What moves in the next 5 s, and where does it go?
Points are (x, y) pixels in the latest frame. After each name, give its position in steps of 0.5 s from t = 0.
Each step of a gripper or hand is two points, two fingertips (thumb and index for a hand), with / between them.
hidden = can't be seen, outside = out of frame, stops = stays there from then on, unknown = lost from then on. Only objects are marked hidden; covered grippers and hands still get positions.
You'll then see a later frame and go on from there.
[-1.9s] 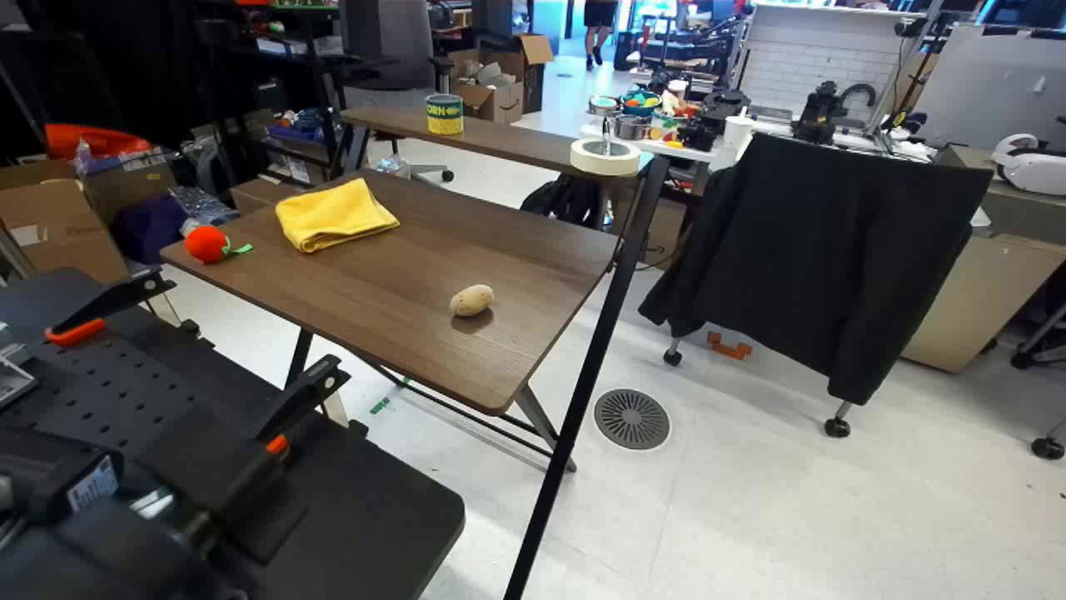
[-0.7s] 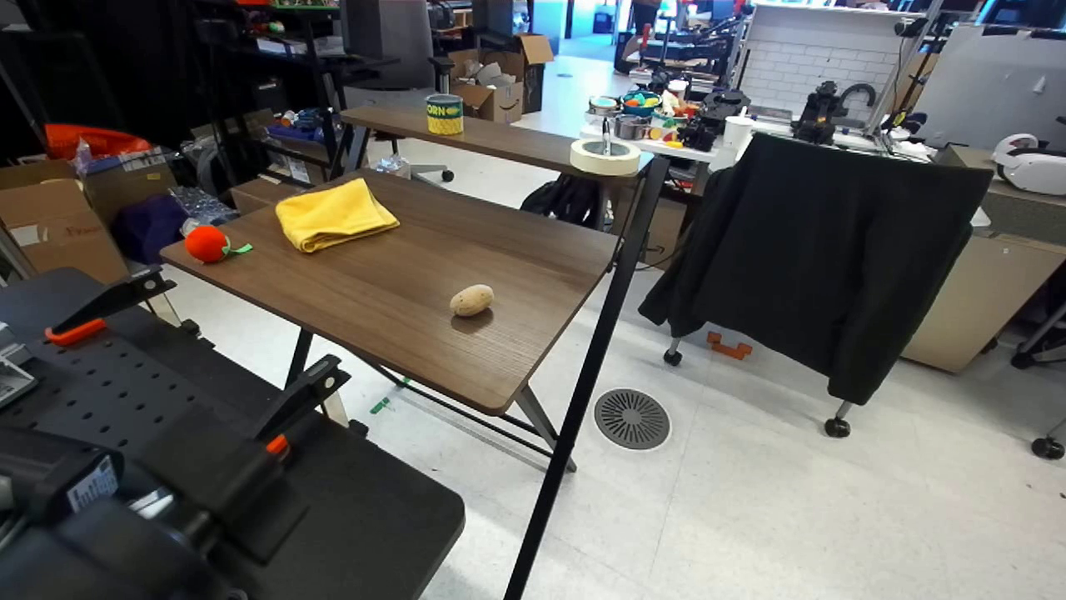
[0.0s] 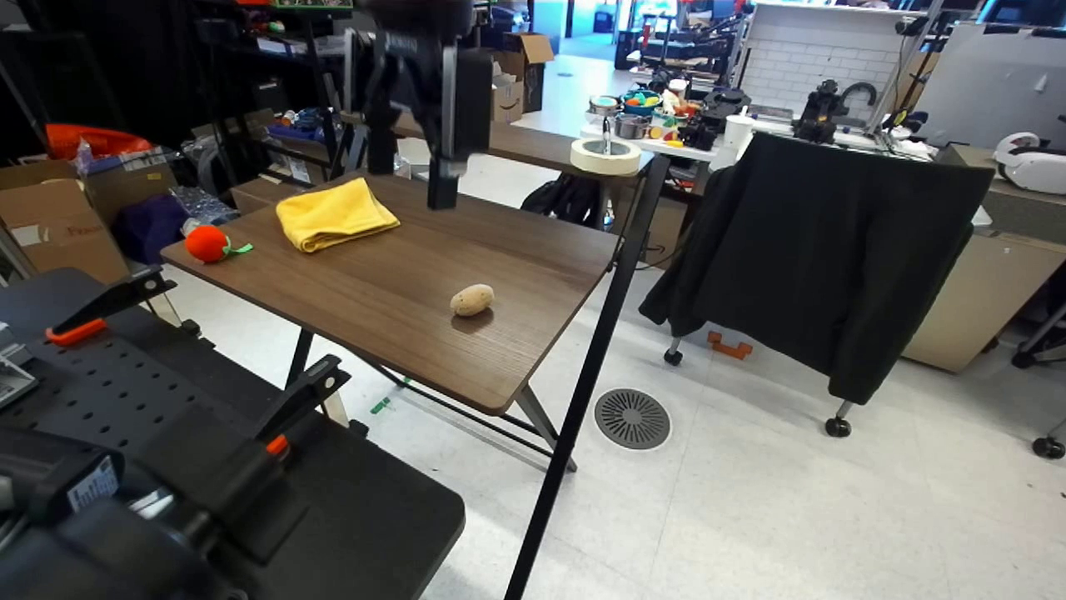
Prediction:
tan potato: (471, 300) (471, 300) (471, 300) (471, 300) (471, 300) (471, 300) (471, 300) (471, 302) (486, 293) (539, 235) (555, 220)
gripper: (442, 208)/(385, 178) (462, 267)/(420, 232) (465, 306)/(429, 270) (489, 290)/(458, 261) (487, 297)/(457, 268) (481, 307)/(452, 279) (480, 316)/(451, 288) (482, 318)/(460, 296) (482, 319)/(476, 312) (547, 252)/(543, 246) (554, 234)/(551, 228)

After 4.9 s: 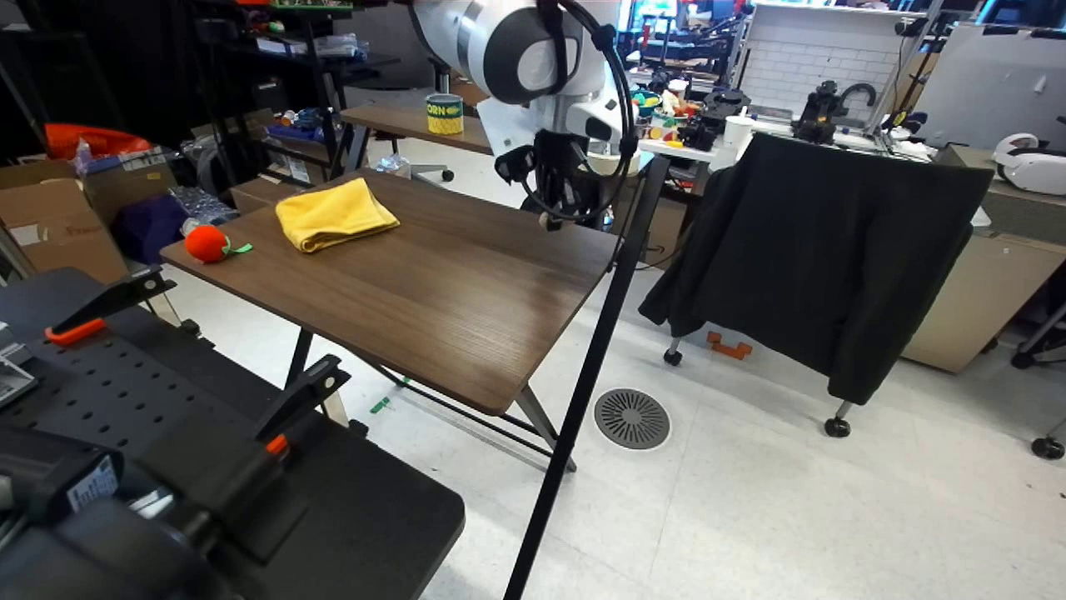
tan potato: (555, 217) (556, 245) stops
folded yellow cloth: (335, 215) (335, 215) (335, 215) (335, 215) (335, 215) (330, 214) (325, 212) (318, 210) (298, 207) (356, 210) (455, 228)
rolling chair with grey legs: (1051, 442) (1051, 442) (1051, 442) (1051, 442) (1051, 442) (1046, 439) (1038, 436) (1032, 434) (1014, 398) (1004, 447) (1024, 468)
gripper: (553, 231)/(550, 225) (552, 260)/(550, 253) (540, 255)/(525, 231) (462, 226)/(430, 200) (357, 224)/(318, 208) (312, 198)/(272, 192) (352, 199)/(317, 195) (352, 213)/(315, 207) (329, 211)/(290, 205) (392, 231)/(361, 225) (482, 250)/(458, 238)

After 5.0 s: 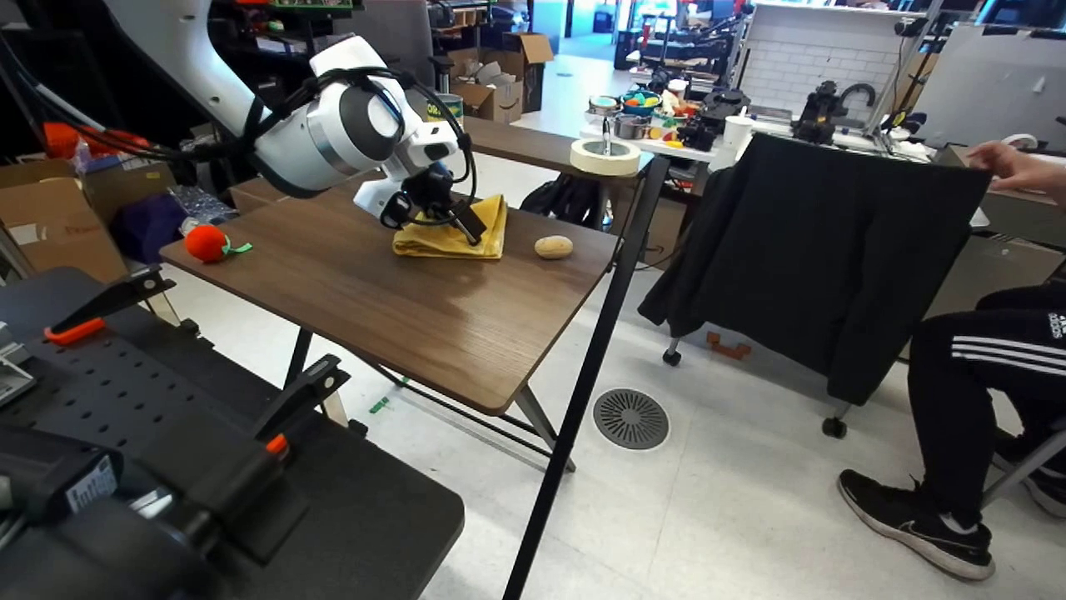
tan potato: (555, 247) (555, 247) (555, 247) (555, 247) (555, 247) (560, 248) (582, 251) stops
folded yellow cloth: (455, 228) (400, 207) (400, 210) (405, 218) (415, 228) (456, 255) (504, 283) (509, 290) (497, 279) (482, 266) (450, 257)
wheeled cart draped in black fabric: (820, 267) (828, 262) (836, 256) (821, 248) (791, 238) (792, 239) (802, 243) (818, 248) stops
rolling chair with grey legs: (1024, 468) (1033, 484) (1015, 498) (1008, 503) stops
human hand on the left: outside outside (673, 205)/(660, 217) (635, 196)/(625, 207) (571, 180)/(566, 192) (574, 183)/(569, 196) (573, 180)/(568, 192) outside outside (548, 133)/(540, 143) outside
human hand on the right: (994, 183)/(966, 158) (969, 175)/(965, 156) (981, 174)/(987, 162) (900, 151)/(917, 148) (758, 115)/(786, 120) (759, 116)/(784, 119) (750, 112)/(768, 117) outside outside outside outside
gripper: (482, 250)/(458, 238) (408, 217)/(381, 212) (405, 218)/(381, 214) (440, 238)/(422, 232) (438, 240)/(419, 234) (477, 264)/(462, 258) (528, 297)/(519, 286) (534, 290)/(515, 285) (525, 286)/(502, 281) (515, 276)/(480, 266) (481, 268)/(439, 254)

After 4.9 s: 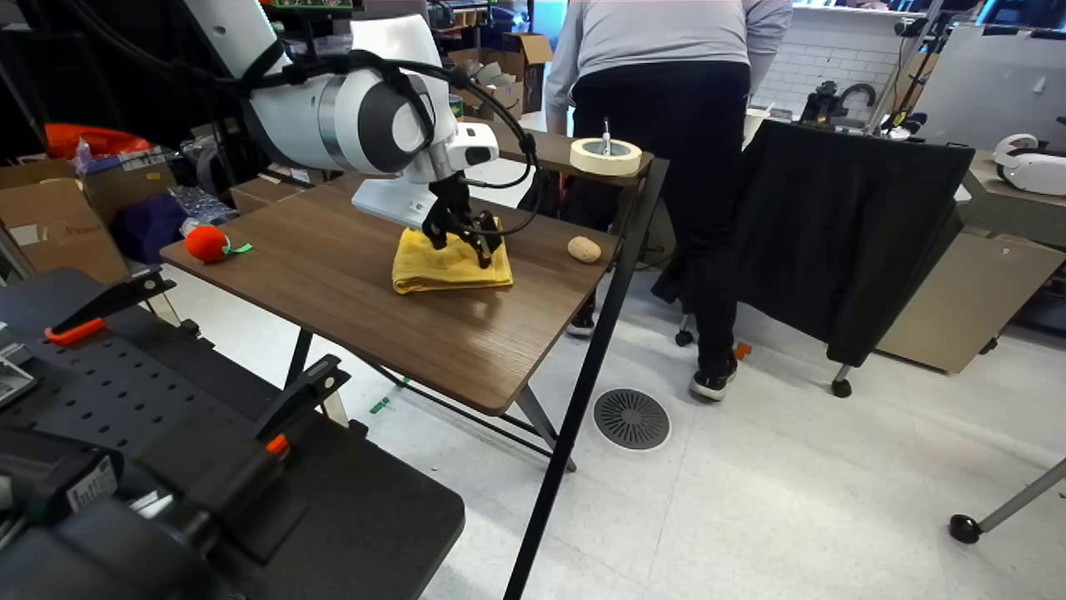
folded yellow cloth: (451, 257) (441, 262) (458, 282) (510, 318) (531, 328) (494, 310) (459, 304) (471, 320) (453, 315) (408, 293) (364, 271)
rolling chair with grey legs: (1008, 503) (1008, 503) (1008, 503) (1008, 503) (1008, 503) (1009, 504) (1013, 504) (1019, 501) (1024, 509) (1030, 525) (1035, 542)
gripper: (486, 266)/(444, 253) (472, 274)/(430, 260) (483, 307)/(441, 290) (576, 354)/(531, 335) (572, 336)/(522, 325) (555, 316)/(501, 315) (464, 294)/(411, 293) (478, 321)/(423, 312) (537, 355)/(481, 342) (504, 317)/(449, 316) (412, 265)/(361, 276)

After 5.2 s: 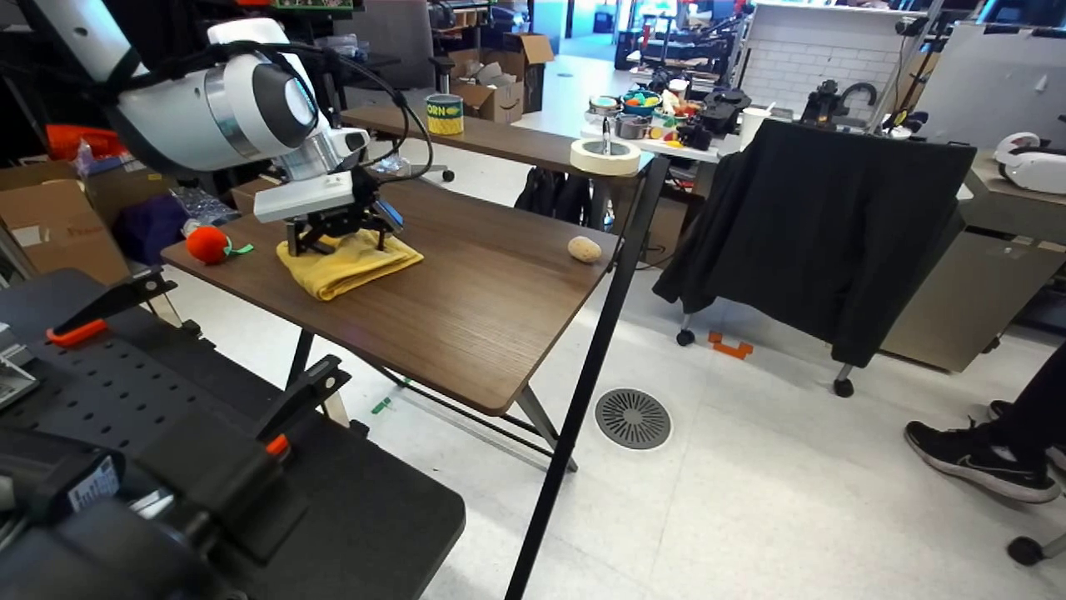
folded yellow cloth: (346, 262) (346, 262) (361, 254) (363, 255) (383, 261) (414, 270) (445, 278) (350, 239) (329, 219) (419, 229) (445, 227)
rolling chair with grey legs: (1038, 548) (1042, 562) (1046, 568) (1050, 568) (1044, 539) (1034, 494) (1024, 450) (1023, 446) stops
gripper: (388, 257)/(338, 270) (387, 260)/(335, 268) (412, 227)/(358, 230) (380, 218)/(324, 220) (383, 246)/(328, 247) (429, 279)/(377, 274) (468, 288)/(421, 276) (356, 220)/(308, 215) (315, 215)/(267, 213) (435, 220)/(393, 216) (468, 230)/(426, 223)

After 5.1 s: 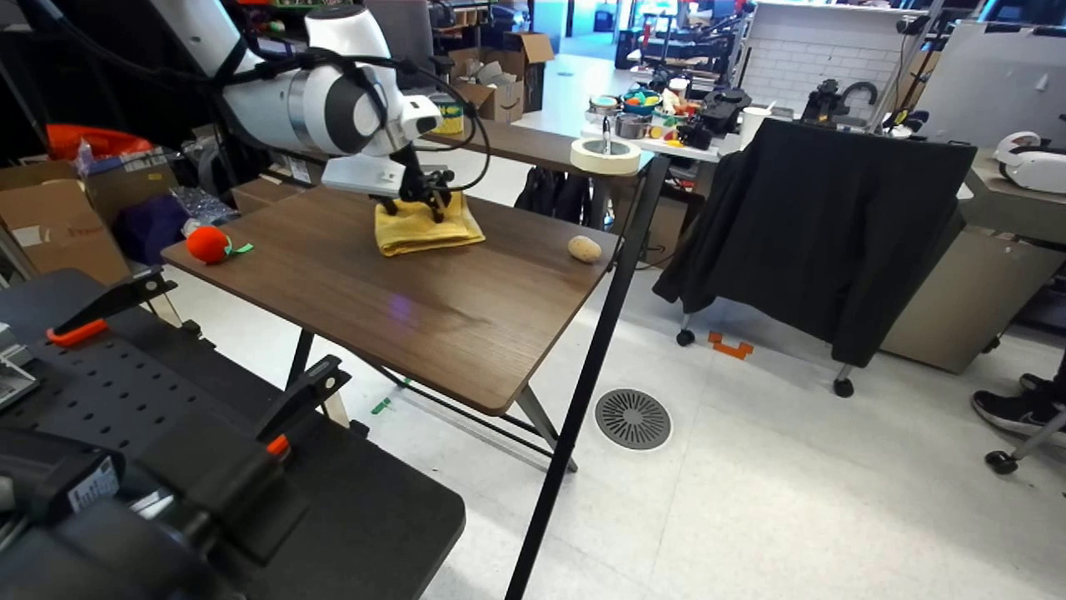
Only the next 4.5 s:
folded yellow cloth: (426, 222) (362, 209) (421, 231) (426, 249) (358, 247) (356, 260) (409, 280) (437, 292) (374, 272) (341, 262)
rolling chair with grey legs: (1028, 443) (1043, 461) (1047, 467) (1052, 469) (1056, 470) stops
gripper: (439, 221)/(397, 216) (373, 207)/(329, 206) (453, 238)/(410, 237) (451, 253)/(405, 253) (349, 242)/(298, 248) (386, 266)/(335, 266) (467, 300)/(418, 295) (465, 302)/(417, 295) (377, 265)/(325, 265) (384, 259)/(329, 262)

